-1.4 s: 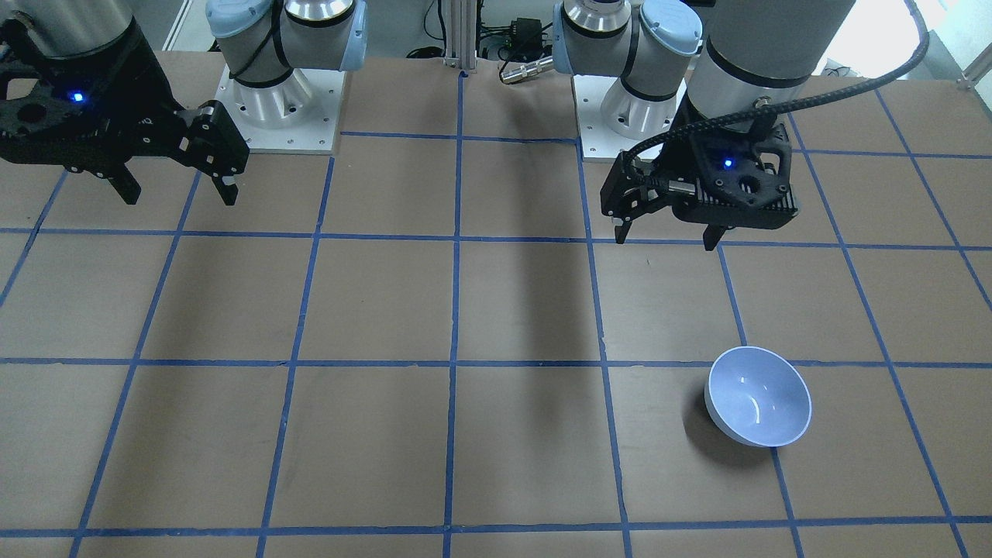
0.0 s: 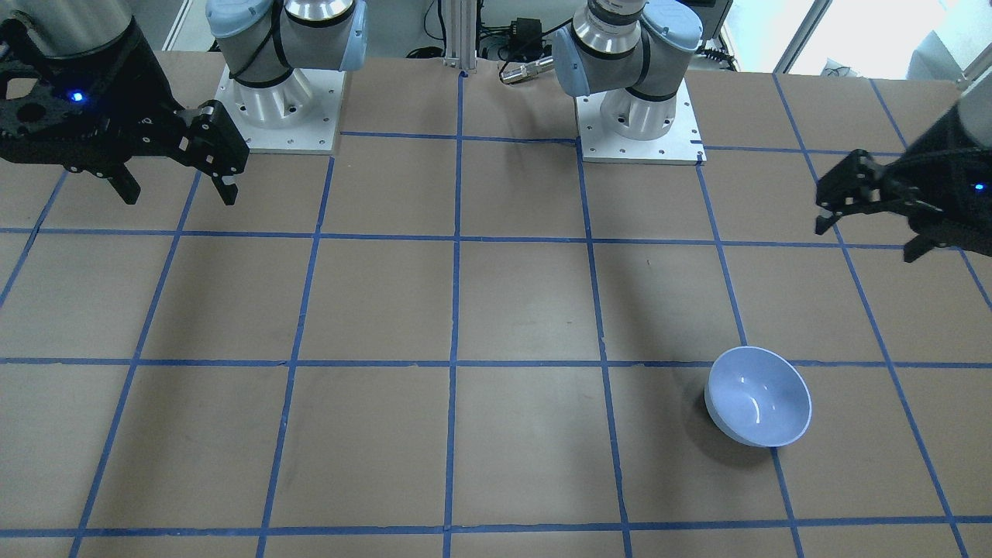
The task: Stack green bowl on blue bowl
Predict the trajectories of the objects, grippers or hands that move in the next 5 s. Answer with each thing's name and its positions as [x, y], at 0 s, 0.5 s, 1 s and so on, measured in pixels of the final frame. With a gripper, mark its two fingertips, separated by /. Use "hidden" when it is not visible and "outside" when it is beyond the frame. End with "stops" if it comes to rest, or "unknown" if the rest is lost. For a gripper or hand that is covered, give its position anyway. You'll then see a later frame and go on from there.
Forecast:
robot's left gripper: [892, 255]/[811, 231] outside/[980, 274] outside outside outside outside outside outside outside outside [855, 351]/[853, 348]

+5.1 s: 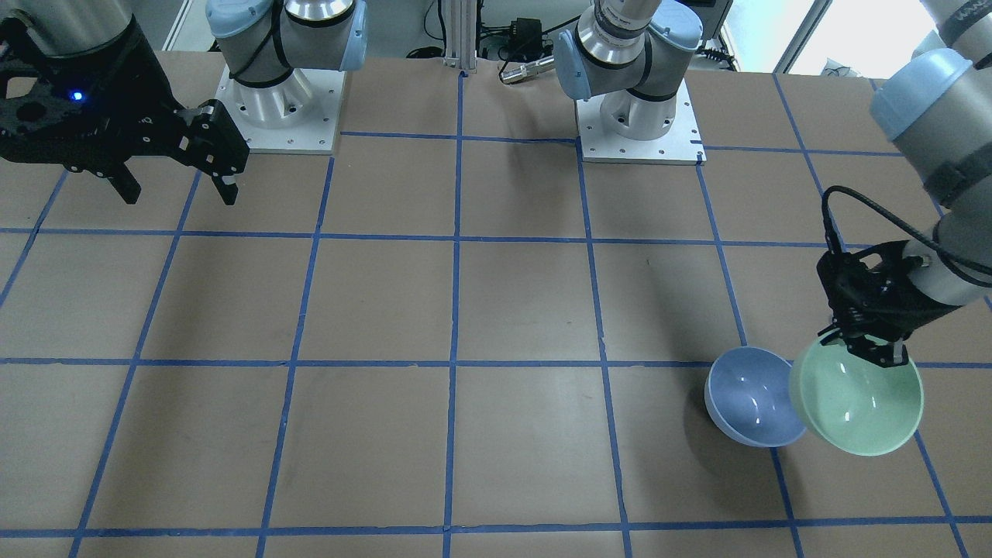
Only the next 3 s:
green bowl: [856, 397] [810, 398] [767, 398] stops
robot's left gripper: [827, 343]/[826, 340] [773, 346]/[772, 343] [760, 354]/[756, 345] [791, 362]/[759, 311] [844, 281]/[785, 229] [817, 231]/[743, 204] [707, 214]/[633, 205]

